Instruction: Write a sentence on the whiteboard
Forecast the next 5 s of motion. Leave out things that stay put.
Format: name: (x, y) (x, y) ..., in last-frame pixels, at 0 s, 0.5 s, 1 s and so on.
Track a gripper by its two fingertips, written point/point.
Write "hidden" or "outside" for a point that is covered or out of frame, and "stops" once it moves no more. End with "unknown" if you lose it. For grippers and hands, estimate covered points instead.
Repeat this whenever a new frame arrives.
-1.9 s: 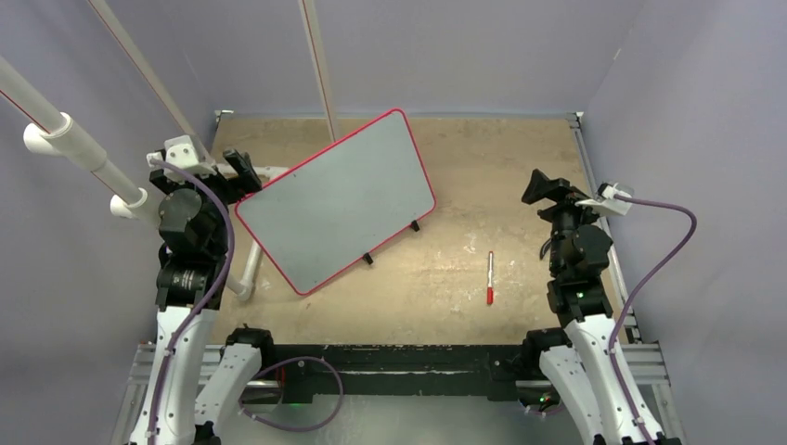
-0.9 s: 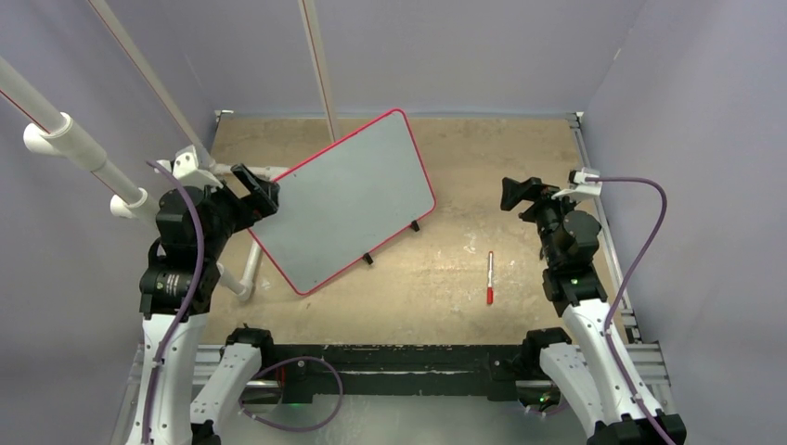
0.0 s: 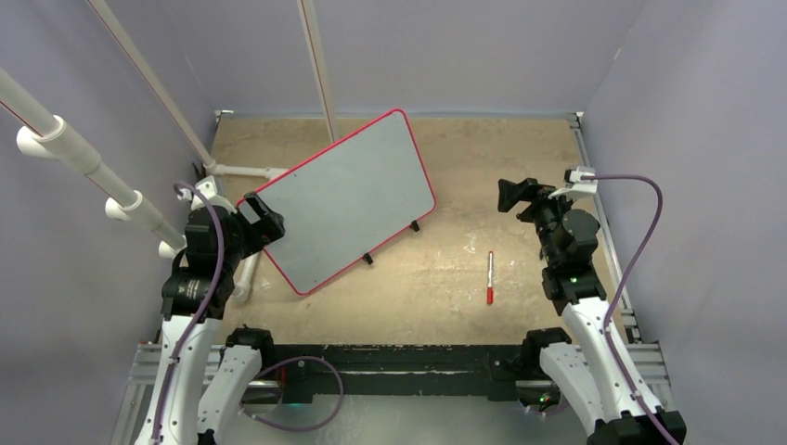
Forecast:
red-framed whiteboard: (341, 203) (348, 203) (358, 199) (370, 193) (382, 186) (389, 178) (390, 176) (390, 176) (390, 176) (397, 171) (402, 169)
robot's left gripper: (245, 234)/(280, 216) (266, 221)/(297, 206) (275, 218)/(304, 203) (296, 210)/(325, 196) (312, 200)/(338, 188) (327, 187)/(345, 179) (309, 192)/(343, 188) (306, 213)/(329, 212) (320, 218)/(325, 218) (330, 212)/(333, 212) (336, 209)/(339, 209)

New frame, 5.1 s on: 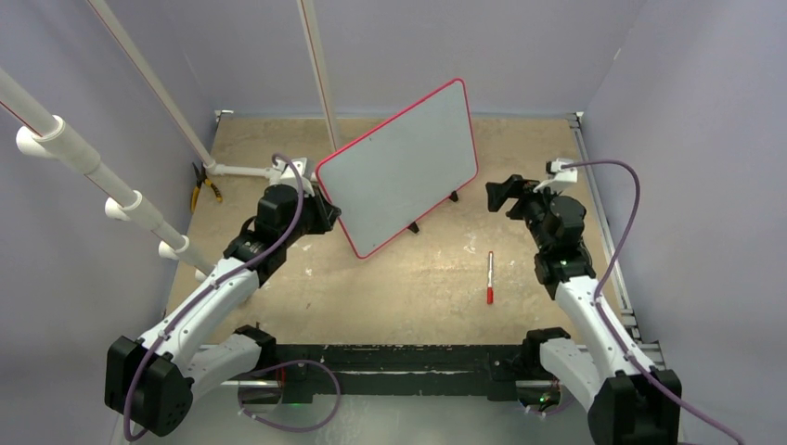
robot's left gripper: (337, 209)/(339, 209) (338, 208)/(340, 208) (337, 209)/(340, 209) (337, 208)/(340, 208) (341, 201)/(344, 201) (339, 200)/(345, 200) (303, 204)/(334, 204) (292, 200)/(324, 205) (296, 199)/(327, 206) (299, 200)/(330, 207) (302, 201)/(333, 209)
robot's right gripper: (488, 183)/(519, 185) (467, 202)/(484, 204) (456, 192)/(467, 192) (446, 192)/(456, 191) (445, 194)/(454, 192) (441, 195)/(454, 193) (458, 185)/(486, 190) (476, 230)/(501, 242) (480, 245)/(498, 251) (475, 243)/(492, 248) (478, 251)/(492, 256)

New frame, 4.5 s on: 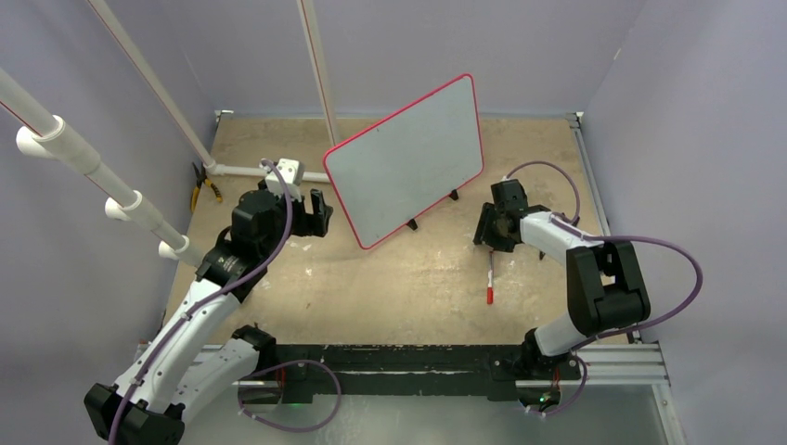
white marker pen: (491, 275) (491, 275) (491, 275) (481, 274) (430, 235) (415, 207) (416, 205) (418, 218) (416, 258) (417, 263) (418, 265)
red marker cap: (489, 296) (489, 296) (489, 296) (477, 294) (427, 258) (406, 236) (407, 235) (400, 242) (390, 271) stops
robot's left gripper: (299, 200)/(330, 207) (302, 201)/(333, 209) (302, 200)/(332, 208) (308, 202)/(335, 211) (343, 208)/(361, 216) (398, 231)/(413, 242) (416, 243)/(418, 245) (405, 248)/(408, 251) (393, 277)/(394, 281) stops
robot's right gripper: (475, 243)/(492, 248) (478, 253)/(492, 258) (487, 264)/(496, 267) (481, 263)/(481, 263) (431, 219)/(431, 219) (415, 197)/(415, 197) (416, 197)/(416, 197) (415, 212)/(426, 209) (416, 253)/(428, 243) (413, 271)/(420, 264) (412, 269)/(414, 266)

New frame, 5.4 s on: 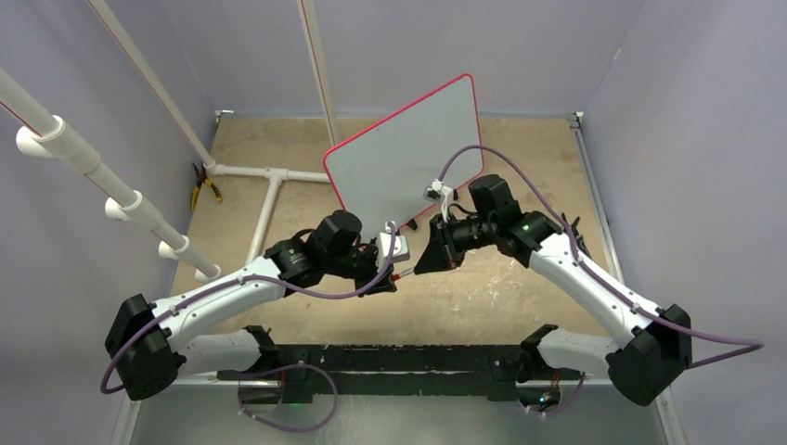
white marker pen: (419, 268) (426, 261) (436, 261) (445, 259) (446, 241) (438, 230) (434, 227) (433, 218) (417, 202) (388, 180) (376, 176)
red marker cap: (392, 278) (398, 268) (386, 265) hidden (371, 261) (363, 272) hidden (370, 304) stops
robot's left gripper: (395, 282)/(396, 287) (403, 268)/(404, 273) (401, 263)/(402, 268) (375, 268)/(376, 273) (373, 265)/(376, 268) (362, 282)/(365, 284) (354, 285)/(365, 289) (345, 250)/(363, 255) (329, 207)/(345, 212) (334, 193)/(343, 197) (340, 193)/(345, 196)
robot's right gripper: (416, 269)/(416, 268) (425, 259)/(426, 258) (435, 256)/(436, 255) (448, 259)/(449, 258) (446, 239)/(447, 238) (439, 232)/(440, 231) (436, 229)/(437, 229) (436, 226)/(437, 225) (419, 206)/(420, 205) (388, 180)/(389, 179) (376, 178)/(376, 177)

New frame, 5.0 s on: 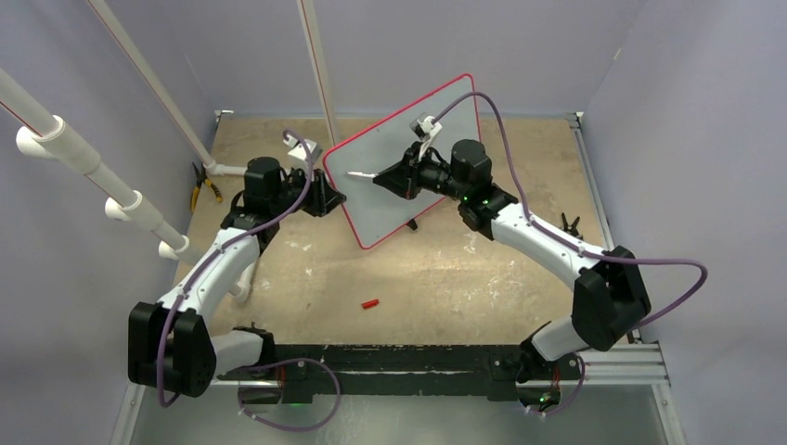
robot's right gripper: (375, 177)/(376, 176) (368, 167)/(369, 166) (366, 164)/(367, 163) (368, 175)/(369, 174) (370, 180)/(370, 179) (369, 176)/(370, 175) (369, 173)/(370, 172) (369, 172)/(369, 171) (371, 169)/(372, 168) (373, 166)/(374, 166) (373, 162)/(374, 161)

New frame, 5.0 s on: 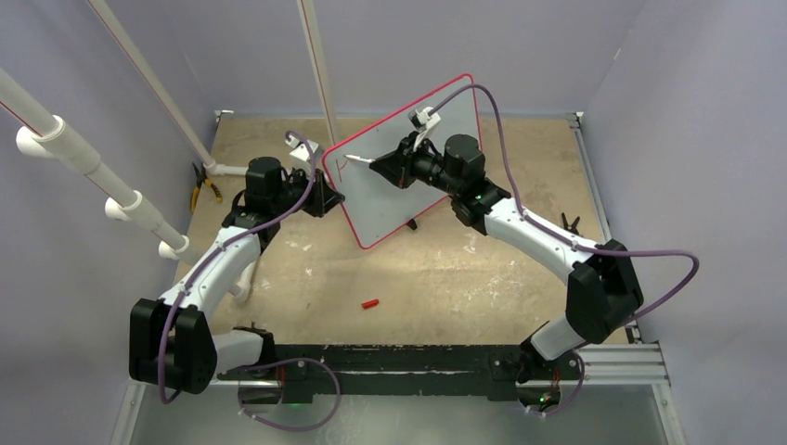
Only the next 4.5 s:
white marker pen: (371, 161) (371, 165) (373, 176) (375, 182) (377, 176) (380, 171) (378, 169) (378, 170) stops
robot's right gripper: (372, 162)/(374, 161) (371, 161)/(372, 160) (374, 179)/(375, 178) (377, 182)/(378, 181) (379, 177)/(380, 176) (381, 171)/(382, 170) (380, 168)/(381, 167) (379, 169)/(380, 168) (380, 175)/(381, 174) (381, 176)/(382, 175)

